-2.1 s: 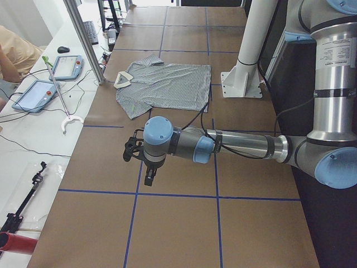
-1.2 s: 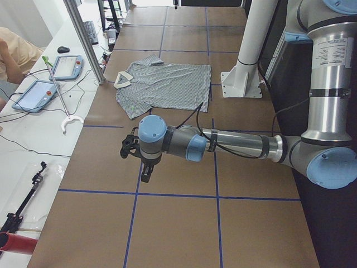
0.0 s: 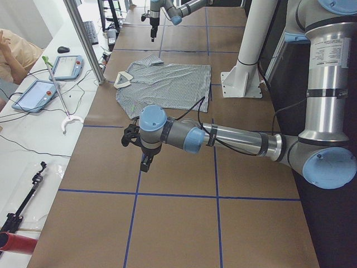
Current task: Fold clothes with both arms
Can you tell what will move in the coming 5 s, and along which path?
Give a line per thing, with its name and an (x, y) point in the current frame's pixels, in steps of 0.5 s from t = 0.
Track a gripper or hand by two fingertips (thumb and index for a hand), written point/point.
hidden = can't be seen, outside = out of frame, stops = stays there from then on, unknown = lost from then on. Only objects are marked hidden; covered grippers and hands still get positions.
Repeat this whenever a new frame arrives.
hand on the left: (3, 36)/(1, 31) (2, 42)/(0, 39) (3, 43)/(0, 40) (3, 43)/(0, 40) (3, 43)/(0, 40) (3, 43)/(0, 40) (3, 43)/(0, 40) (2, 43)/(0, 40) (3, 43)/(0, 39) (7, 40)/(5, 36) (8, 39)/(7, 34)
robot's left gripper: (146, 168)/(154, 150) (146, 167)/(154, 149) (146, 167)/(154, 150) (146, 167)/(154, 149) (147, 164)/(155, 146) (147, 163)/(155, 146) (147, 163)/(155, 146) (143, 159)/(153, 142) (137, 131)/(144, 116) (132, 117)/(136, 105) (131, 120)/(133, 112)
robot's right gripper: (152, 46)/(155, 42) (150, 54)/(153, 50) (152, 57)/(154, 53) (153, 57)/(154, 56) (152, 57)/(152, 57) (148, 66)/(148, 66) (144, 68)/(144, 68) (141, 69)/(144, 66) (142, 61)/(147, 57) (150, 49)/(154, 46) (156, 46)/(160, 43)

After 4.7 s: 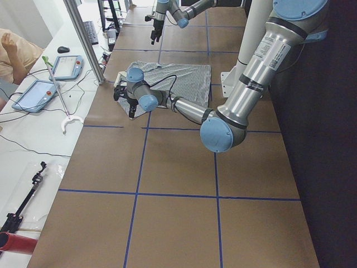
hand on the left: (9, 39)/(8, 33) (7, 39)/(5, 34) (5, 39)/(2, 35) (4, 39)/(1, 36) stops
robot's left gripper: (132, 118)/(135, 108) (130, 121)/(132, 113) (130, 122)/(132, 114) (131, 121)/(133, 115) (132, 120)/(133, 116) (132, 113)/(132, 112) (132, 94)/(132, 94) (130, 89)/(130, 89) (133, 88)/(133, 88) (135, 87)/(137, 81) (152, 85)/(155, 77)
robot's right gripper: (154, 46)/(159, 44) (156, 45)/(160, 43) (155, 46)/(159, 44) (155, 46)/(159, 44) (155, 46)/(159, 43) (155, 46)/(159, 43) (155, 46)/(159, 43) (155, 46)/(159, 43) (155, 46)/(159, 43) (156, 46)/(160, 44) (167, 53)/(173, 52)

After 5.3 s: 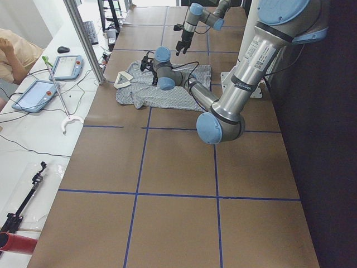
hand on the right: outside outside outside outside outside outside outside outside (43, 34)/(47, 33) (39, 40)/(43, 41) (35, 46)/(39, 48)
robot's left gripper: (155, 85)/(158, 76) (155, 86)/(158, 77) (155, 87)/(158, 78) (155, 87)/(158, 78) (155, 87)/(158, 78) (156, 86)/(158, 76) (170, 96)/(171, 86) (192, 105)/(191, 96) (201, 111)/(200, 103) (203, 113)/(202, 105) (205, 113)/(204, 106)
robot's right gripper: (182, 58)/(188, 56) (202, 66)/(208, 64) (206, 67)/(211, 65) (208, 68)/(212, 66) (211, 68)/(211, 67) (211, 67)/(211, 67) stops

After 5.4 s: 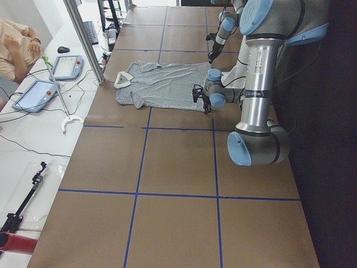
striped polo shirt: (165, 86) (167, 85) (169, 84) (170, 84) (169, 83) (161, 84) (154, 85) (152, 85) stops
hand on the left: (11, 39)/(7, 35) (10, 39)/(6, 35) (9, 39)/(5, 35) (8, 39)/(4, 36) (9, 40)/(6, 37) (16, 44)/(15, 41) (23, 48)/(24, 44) (28, 49)/(31, 46) (32, 51)/(37, 48) (35, 51)/(41, 50) (36, 50)/(42, 50)
hand on the right: (31, 51)/(36, 55) (33, 54)/(38, 56) (35, 57)/(40, 58) (37, 59)/(42, 59) stops
robot's left gripper: (206, 113)/(205, 109) (206, 112)/(205, 110) (208, 105)/(208, 105) (218, 95)/(218, 94) (212, 89)/(212, 89) (182, 90)/(182, 89) (154, 98)/(154, 98) (141, 102)/(141, 102) (135, 98)/(135, 98) (133, 101)/(133, 100) (132, 102)/(132, 100)
robot's right gripper: (211, 64)/(211, 64) (211, 64)/(211, 64) (211, 63)/(211, 63) (215, 57)/(215, 57) (204, 54)/(204, 54) (177, 55)/(177, 55) (155, 56)/(155, 56) (145, 57)/(145, 57) (141, 58)/(141, 58) stops

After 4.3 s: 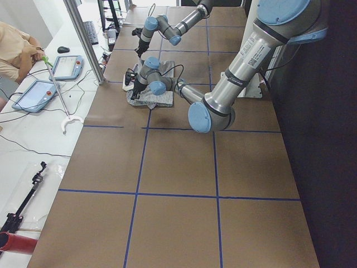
striped polo shirt: (150, 85) (150, 85) (150, 85) (150, 85) (150, 85) (150, 85) (152, 85) (166, 80) (180, 75) (188, 72) (189, 72)
robot's left gripper: (133, 99)/(133, 99) (132, 102)/(132, 101) (132, 99)/(133, 95) (133, 97)/(133, 93) (133, 96)/(133, 93) (133, 96)/(133, 92) (134, 97)/(134, 93) (134, 95)/(135, 91) (134, 95)/(135, 91) (136, 91)/(137, 87) (161, 85)/(160, 80)
robot's right gripper: (140, 58)/(140, 58) (140, 59)/(142, 58) (142, 58)/(146, 56) (160, 59)/(165, 57) (168, 61)/(173, 59) (170, 63)/(175, 61) (172, 64)/(174, 63) (174, 61)/(174, 61) (199, 52)/(199, 52) (221, 54)/(222, 53) (200, 48)/(206, 45)

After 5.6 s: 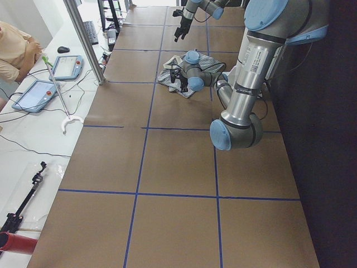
striped polo shirt: (189, 72) (189, 72) (189, 72) (189, 72) (189, 72) (187, 73) (178, 79) (167, 87) (164, 89) stops
hand on the left: (36, 46)/(35, 42) (36, 46)/(35, 42) (36, 46)/(35, 42) (35, 46)/(33, 42) (34, 46)/(31, 42) (33, 46)/(31, 42) (32, 44)/(29, 40) (31, 41)/(27, 37) (32, 43)/(29, 39) (34, 46)/(31, 42) (36, 49)/(34, 45)
robot's left gripper: (183, 93)/(182, 89) (187, 98)/(186, 93) (188, 100)/(187, 95) (188, 100)/(188, 96) (188, 94)/(188, 93) (177, 91)/(177, 91) (152, 99)/(152, 99) (127, 97)/(127, 97) (125, 99)/(125, 97) (129, 106)/(129, 101) (131, 105)/(131, 101)
robot's right gripper: (176, 43)/(182, 41) (173, 42)/(180, 40) (173, 42)/(180, 40) (173, 43)/(179, 41) (173, 43)/(180, 41) (171, 47)/(178, 46) (172, 48)/(179, 48) (173, 49)/(180, 49) (175, 59)/(182, 58) (178, 77)/(182, 73) (185, 83)/(186, 75)

